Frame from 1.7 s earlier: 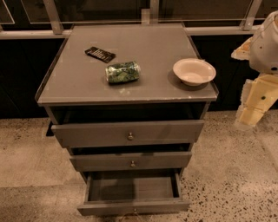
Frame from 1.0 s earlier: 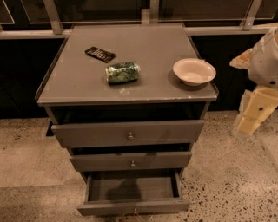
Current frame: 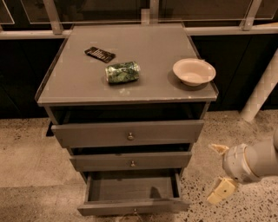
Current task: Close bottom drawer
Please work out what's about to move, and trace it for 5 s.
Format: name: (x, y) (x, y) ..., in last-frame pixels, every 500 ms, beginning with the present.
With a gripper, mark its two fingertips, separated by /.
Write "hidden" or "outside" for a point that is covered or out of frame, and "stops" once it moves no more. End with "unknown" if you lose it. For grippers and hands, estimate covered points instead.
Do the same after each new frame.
robot gripper with yellow fingers: (209, 146)/(208, 202) (204, 153)/(202, 185) (201, 160)/(199, 177) (200, 166)/(199, 173) (192, 174)/(192, 177) (184, 181)/(184, 184) (178, 187)/(178, 190) (173, 194)/(173, 196) (171, 203)/(171, 206) (170, 211)/(170, 214) (170, 215)/(170, 218)

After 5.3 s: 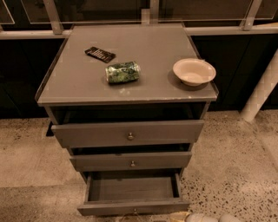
gray wooden drawer with brass knob: (133, 193) (133, 193) (133, 193) (133, 193) (133, 192) (133, 187) (133, 183) (133, 183) (133, 181) (133, 179) (133, 177)
robot gripper with yellow fingers: (170, 215)/(170, 218) (171, 211)/(171, 213) (172, 209)/(171, 211) (170, 207)/(169, 210) (169, 205)/(168, 207) (166, 197)/(165, 199) (163, 189)/(162, 192) (164, 188)/(163, 191) (168, 186)/(167, 188) (170, 182)/(168, 184) (171, 178)/(169, 180)

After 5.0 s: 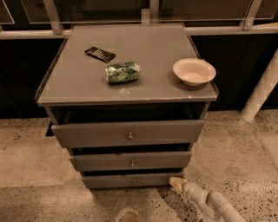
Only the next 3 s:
robot gripper with yellow fingers: (171, 178)/(169, 180) (170, 178)/(169, 180) (171, 181)/(170, 184) (172, 186)/(171, 189) (174, 191)/(172, 194) (177, 190)/(173, 196) (185, 186)/(170, 202)

